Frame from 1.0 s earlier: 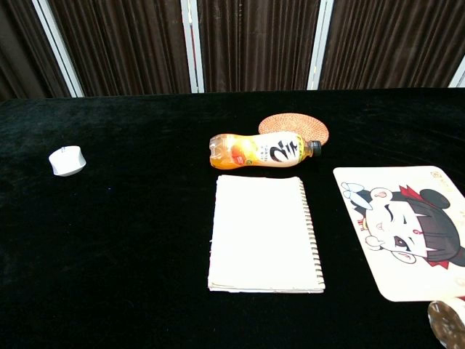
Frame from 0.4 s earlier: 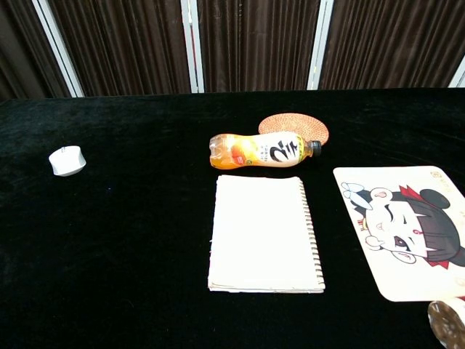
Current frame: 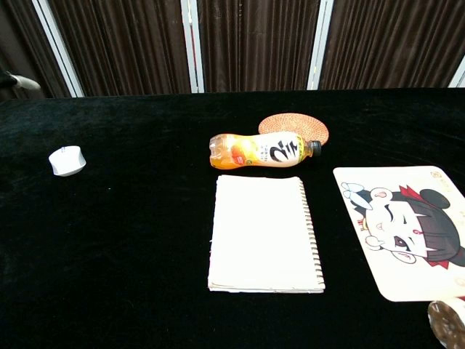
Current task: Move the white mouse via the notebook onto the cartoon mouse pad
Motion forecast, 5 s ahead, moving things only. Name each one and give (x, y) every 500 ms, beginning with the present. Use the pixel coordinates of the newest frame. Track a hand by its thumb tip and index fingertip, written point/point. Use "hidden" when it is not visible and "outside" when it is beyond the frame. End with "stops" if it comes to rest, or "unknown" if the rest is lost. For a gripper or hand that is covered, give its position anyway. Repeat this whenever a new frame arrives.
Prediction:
white computer mouse: (68, 161) (68, 161) (69, 163) (121, 155) (215, 196) (255, 230) (262, 233) stops
left robot hand: (0, 142)/(39, 87) (43, 174)/(87, 132) (55, 177)/(81, 150) (106, 169)/(136, 141) (195, 204)/(239, 182) (235, 225)/(288, 209) (225, 190)/(312, 148) (139, 102)/(181, 13) outside outside outside
right robot hand: outside outside outside outside outside outside outside outside (464, 127)/(429, 77) (349, 225)/(254, 177) (321, 244)/(233, 216)

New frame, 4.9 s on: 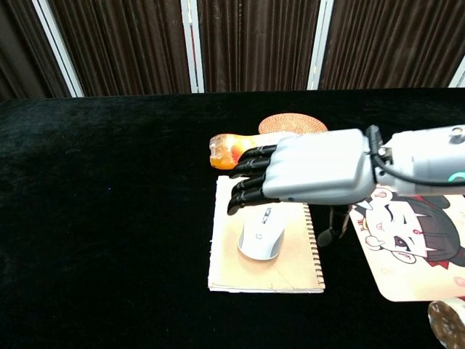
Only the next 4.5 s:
white computer mouse: (262, 233) (263, 233) (266, 234) (269, 239) (270, 226) (327, 192) (385, 194) (410, 214) (414, 218) (414, 218)
right robot hand: (320, 243)/(230, 213) (325, 250)/(246, 229) (305, 245)/(243, 229) (292, 247)/(239, 234) (288, 233)/(241, 225) (346, 197)/(300, 194) (407, 196)/(359, 194) (436, 209)/(377, 202) (454, 185)/(393, 168) (464, 156)/(422, 132)

